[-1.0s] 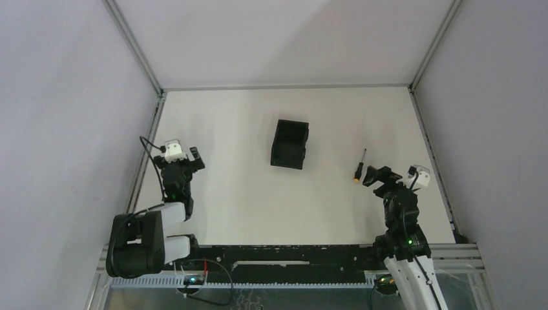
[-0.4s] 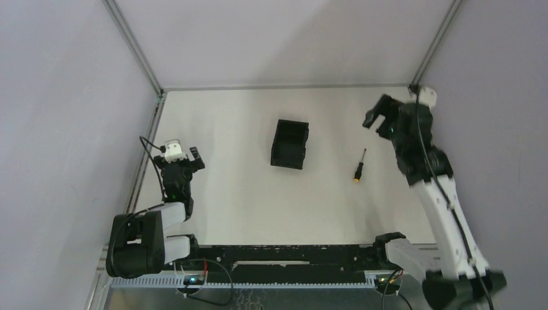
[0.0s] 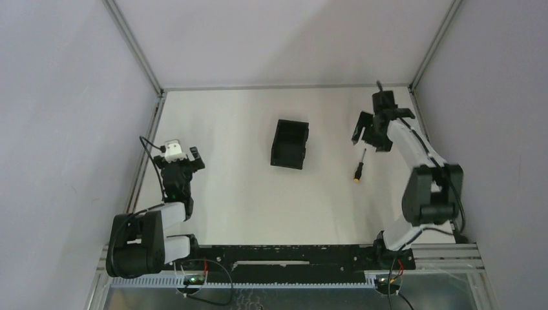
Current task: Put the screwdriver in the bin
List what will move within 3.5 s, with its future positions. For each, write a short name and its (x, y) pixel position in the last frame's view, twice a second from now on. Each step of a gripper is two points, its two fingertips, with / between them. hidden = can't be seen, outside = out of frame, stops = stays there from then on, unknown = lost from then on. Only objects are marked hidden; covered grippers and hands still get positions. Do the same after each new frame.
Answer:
black and orange screwdriver: (360, 166) (362, 163) (370, 135) (323, 131) (286, 139) (291, 147) stops
right gripper: (354, 143)/(368, 146) (357, 158)/(366, 160) (364, 138)/(372, 140) (319, 136)/(327, 136) (285, 142)/(292, 140) (285, 150)/(297, 145) (291, 134)/(304, 132) (323, 156)/(337, 155)

